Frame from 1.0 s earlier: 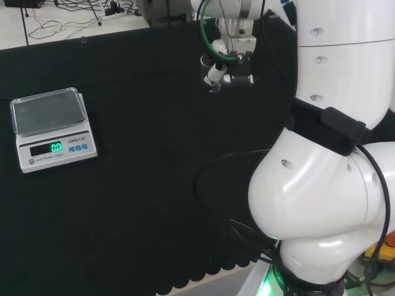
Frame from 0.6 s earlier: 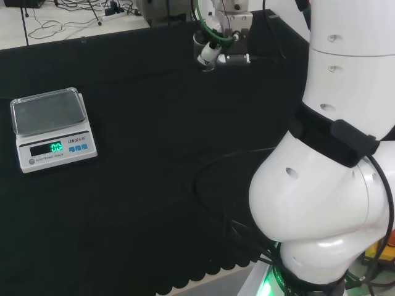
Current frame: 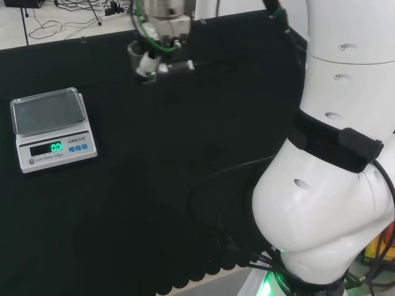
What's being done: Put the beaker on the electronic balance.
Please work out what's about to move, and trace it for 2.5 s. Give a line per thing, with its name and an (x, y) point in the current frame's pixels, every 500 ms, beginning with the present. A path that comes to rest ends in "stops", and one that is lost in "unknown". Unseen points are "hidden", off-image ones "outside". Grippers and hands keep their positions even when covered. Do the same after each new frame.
clear glass beaker: (142, 62) (86, 67) (47, 79) (31, 106) (28, 110) (28, 109)
robot's hand: (144, 67) (86, 72) (44, 82) (24, 107) (28, 116) (21, 97)

